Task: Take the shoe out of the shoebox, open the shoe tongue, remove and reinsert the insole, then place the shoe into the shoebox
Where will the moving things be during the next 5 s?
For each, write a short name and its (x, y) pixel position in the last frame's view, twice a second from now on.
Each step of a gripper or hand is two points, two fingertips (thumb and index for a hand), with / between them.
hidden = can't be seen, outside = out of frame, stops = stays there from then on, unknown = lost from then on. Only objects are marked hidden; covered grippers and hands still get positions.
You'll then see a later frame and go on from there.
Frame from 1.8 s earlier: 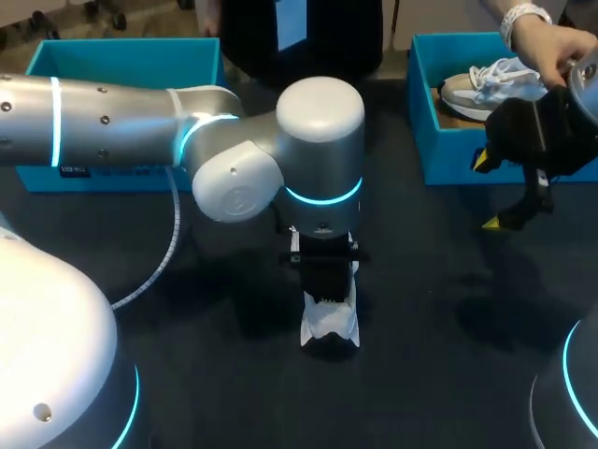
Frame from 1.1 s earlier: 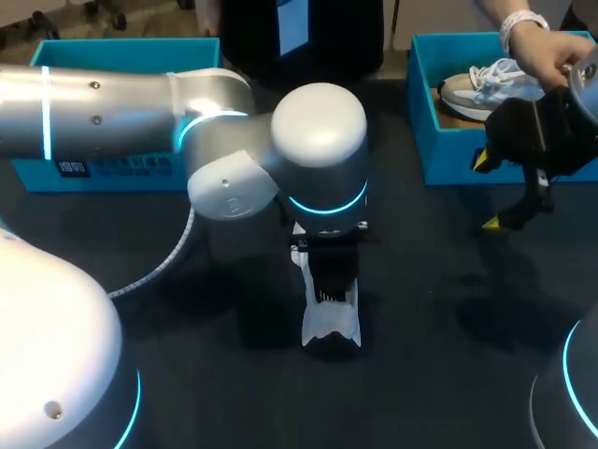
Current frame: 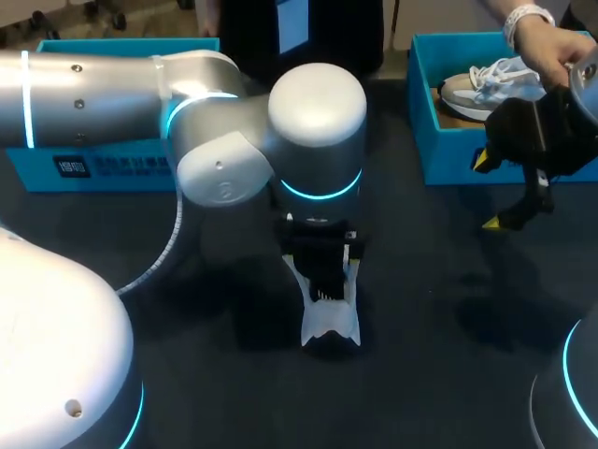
hand on the left: (216, 35)/(209, 43) (216, 35)/(209, 43) (216, 35)/(209, 43) (216, 35)/(209, 43) (215, 35)/(207, 43) (215, 35)/(206, 43) (217, 33)/(206, 41) (221, 31)/(211, 39) (230, 23)/(220, 33) (230, 19)/(221, 28) (196, 27)/(189, 34)
hand on the right: (567, 91)/(587, 77) (566, 92)/(586, 78) (565, 91)/(584, 76) (567, 91)/(585, 78) (569, 90)/(586, 79) (570, 89)/(588, 78) (572, 88)/(589, 78) (566, 88)/(587, 77) (538, 89)/(556, 88) (480, 78)/(496, 86) (306, 21)/(320, 31)
robot's left gripper: (347, 259)/(297, 256) (348, 232)/(297, 229) (339, 211)/(307, 210) (333, 226)/(312, 225) (333, 246)/(316, 247) (331, 250)/(322, 251) (334, 255)/(323, 256) (330, 254)/(314, 258) (335, 242)/(293, 260) (334, 235)/(288, 262) (335, 243)/(305, 288)

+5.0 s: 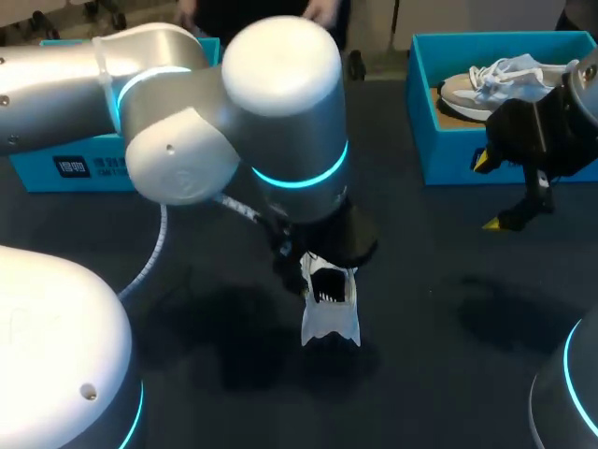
white sneaker with black logo: (326, 268) (326, 268) (326, 268) (326, 268) (325, 268) (323, 267) (321, 253) (315, 213) (307, 173) (294, 151) (267, 123)
hand on the left: (196, 27)/(189, 34) outside (75, 8)/(64, 13) outside outside outside outside outside outside outside outside
robot's left gripper: (335, 243)/(305, 288) (329, 268)/(326, 319) (323, 292)/(330, 342) (321, 304)/(330, 352) (327, 312)/(335, 360) (325, 332)/(327, 350) (325, 330)/(325, 340) (313, 292)/(312, 302) (310, 239)/(310, 249) (307, 235)/(306, 245) (266, 200)/(264, 209)

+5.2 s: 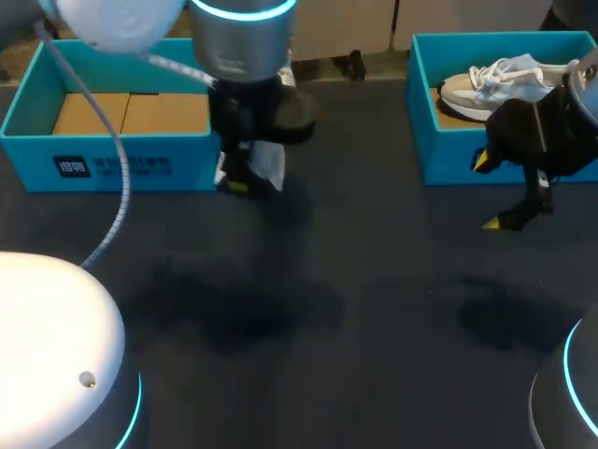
white sneaker with black logo: (256, 111) (186, 82) (112, 54) (61, 39) (33, 32) (34, 32) (45, 33) (67, 45) (74, 53) (78, 59) (85, 60)
hand on the right: outside outside outside outside outside outside outside (411, 1)/(406, 9) (405, 1)/(399, 9) (397, 1)/(392, 8) (391, 1)/(385, 8)
robot's left gripper: (244, 179)/(241, 189) (169, 136)/(166, 145) (90, 104)/(86, 112) (24, 86)/(19, 92) outside outside outside outside outside outside (3, 52)/outside

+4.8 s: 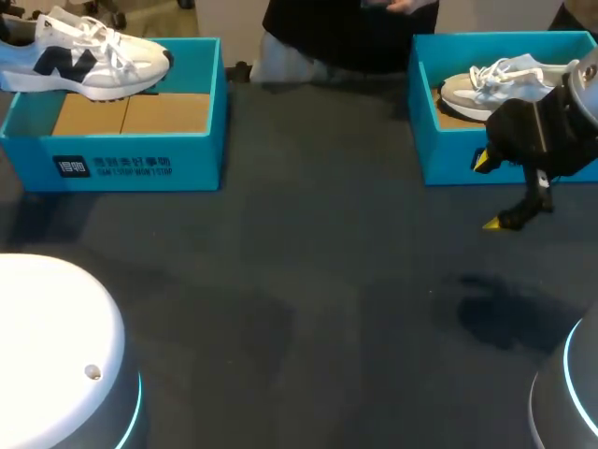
white sneaker with black logo: (79, 60) (95, 61) (103, 80) (111, 99) (117, 113) (124, 129) (126, 137) stops
hand on the right: (392, 1)/(387, 8) (388, 0)/(382, 7) (400, 1)/(400, 9) (413, 2)/(419, 10) (422, 4)/(434, 11) outside outside outside outside outside outside
robot's left gripper: outside (16, 58)/(6, 56) (38, 80)/(28, 78) (45, 98)/(36, 97) (48, 112)/(39, 111) (54, 133)/(45, 131) (60, 145)/(51, 144) (70, 136)/(37, 130) (66, 102)/(21, 95) (56, 98)/(8, 94) (47, 76)/outside

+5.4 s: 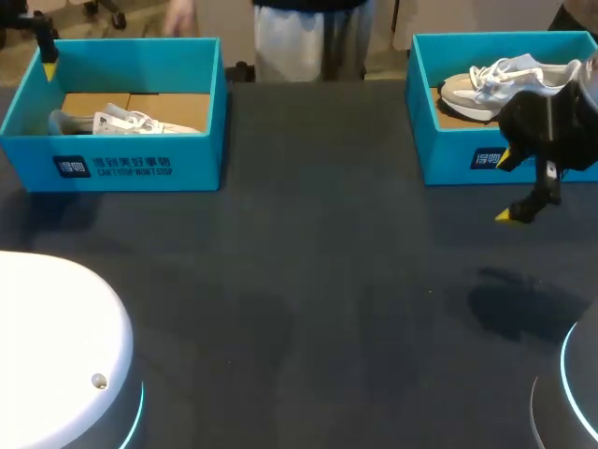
robot's right gripper: (503, 221)/(503, 173) (505, 171)/(530, 139) (497, 126)/(542, 112) (512, 114)/(566, 108) (526, 81)/(579, 82) (542, 69)/(590, 73) (540, 67)/(586, 71) (550, 67)/(596, 72) (561, 56)/outside (571, 59)/(595, 58) (566, 68)/(591, 67)

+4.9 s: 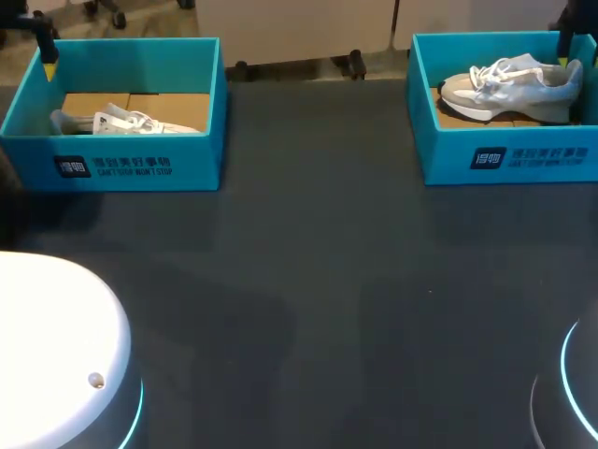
white sneaker with beige toe: (512, 91) (512, 91) (512, 91) (513, 91) (514, 88) (516, 71) (510, 49) (503, 43) (498, 35) (487, 43) (479, 51)
robot's right gripper: (566, 67)/(592, 66) (569, 75)/(591, 74) (568, 85)/(589, 84) (564, 96)/(585, 95) (576, 95)/(583, 95) (584, 76)/(591, 76) (579, 54)/(587, 54) (578, 44)/(586, 44) (585, 25)/(594, 24) (576, 25)/(586, 24) (555, 52)/(564, 51)

